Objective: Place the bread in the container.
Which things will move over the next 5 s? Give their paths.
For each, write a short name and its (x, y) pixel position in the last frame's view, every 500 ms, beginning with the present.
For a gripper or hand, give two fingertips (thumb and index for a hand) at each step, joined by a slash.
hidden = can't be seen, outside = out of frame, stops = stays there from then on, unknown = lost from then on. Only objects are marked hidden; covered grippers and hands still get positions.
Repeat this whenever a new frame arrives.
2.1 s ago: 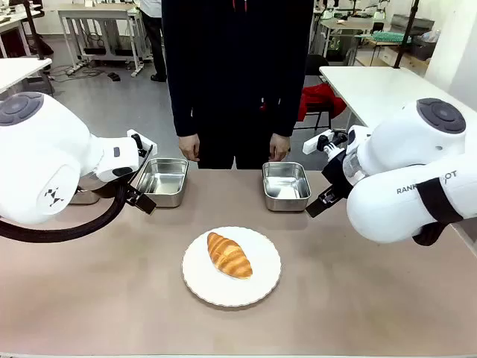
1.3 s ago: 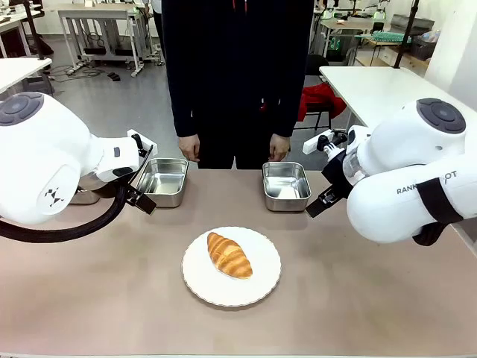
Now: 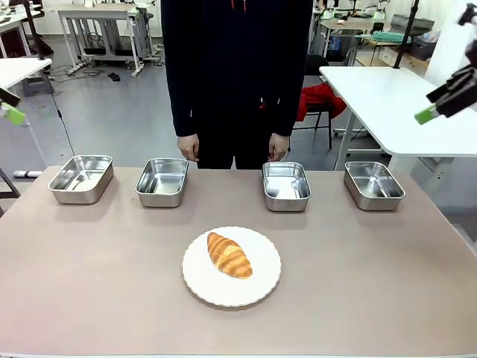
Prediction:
robot's left gripper: (23, 122)/(19, 105) (16, 125)/(13, 107) outside outside outside outside outside stops
robot's right gripper: (426, 103)/(414, 120) (428, 108)/(418, 126) (456, 104)/(449, 120) (476, 109)/(475, 124) (476, 97)/(475, 111) (476, 79)/(476, 95) outside stops

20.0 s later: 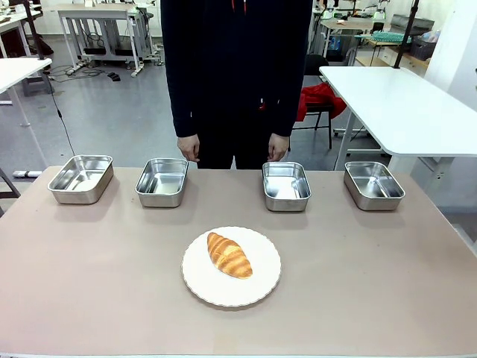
hand on the left: (196, 157)/(198, 161) (196, 157)/(198, 162) (196, 157)/(197, 162) (195, 158)/(197, 162) (157, 156)/(143, 164) (111, 144)/(92, 149) (112, 145)/(94, 153) (113, 146)/(95, 155) (112, 147)/(95, 155) (111, 149)/(95, 155) (111, 151)/(95, 155)
hand on the right: (271, 156)/(268, 160) (271, 156)/(268, 160) (271, 157)/(268, 160) (271, 157)/(269, 161) (270, 158)/(269, 162) (272, 158)/(272, 161) (288, 155)/(287, 159) (297, 153)/(295, 158) (288, 152)/(286, 157) (277, 155)/(276, 160) (268, 156)/(266, 160)
robot's left gripper: outside outside outside outside outside outside outside outside outside outside (76, 101)/(67, 95)

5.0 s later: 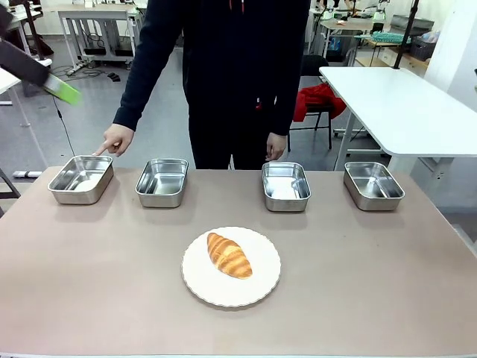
robot's left gripper: (76, 101)/(67, 95) (177, 178)/(152, 171) (178, 173)/(153, 165) (209, 190)/(176, 187) (246, 214)/(202, 224) (241, 226)/(202, 243) (238, 239)/(201, 254) (240, 244)/(205, 259) (239, 246)/(206, 262) (240, 253)/(213, 265) (234, 255)/(221, 261)

